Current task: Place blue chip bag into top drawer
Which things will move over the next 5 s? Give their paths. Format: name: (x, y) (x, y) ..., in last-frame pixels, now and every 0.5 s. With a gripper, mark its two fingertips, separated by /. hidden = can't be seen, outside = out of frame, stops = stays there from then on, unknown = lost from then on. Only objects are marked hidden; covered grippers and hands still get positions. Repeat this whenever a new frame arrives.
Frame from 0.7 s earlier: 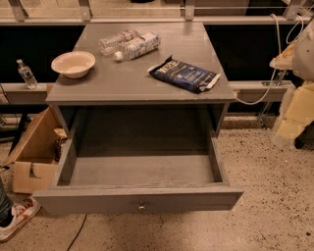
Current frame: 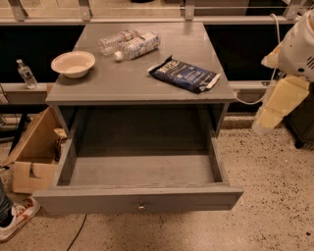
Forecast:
robot gripper with yellow fingers: (259, 130)/(258, 114) (245, 120)/(246, 104) (232, 109)/(234, 94) (213, 101)/(216, 85) (205, 96)/(209, 81) (195, 88)/(201, 74) (187, 83)/(193, 69) (178, 82)/(186, 68) (176, 84)/(184, 69) (177, 84)/(185, 70) (180, 81)/(186, 72)

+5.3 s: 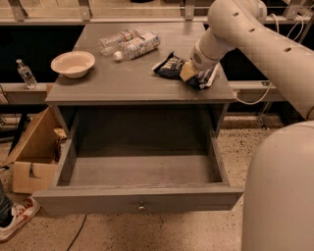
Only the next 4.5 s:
blue chip bag: (186, 72) (186, 66) (185, 61) (184, 68) (184, 89) (181, 113) (178, 124) (175, 135) (173, 140) (174, 141)
robot gripper with yellow fingers: (183, 79)/(186, 73) (185, 73)/(188, 67) (188, 68)/(191, 62) (188, 75)/(191, 68) (189, 94)/(191, 87) (185, 118)/(188, 108) (183, 128)/(185, 119) (179, 139)/(181, 131) (176, 144)/(178, 137) (177, 146)/(179, 139)

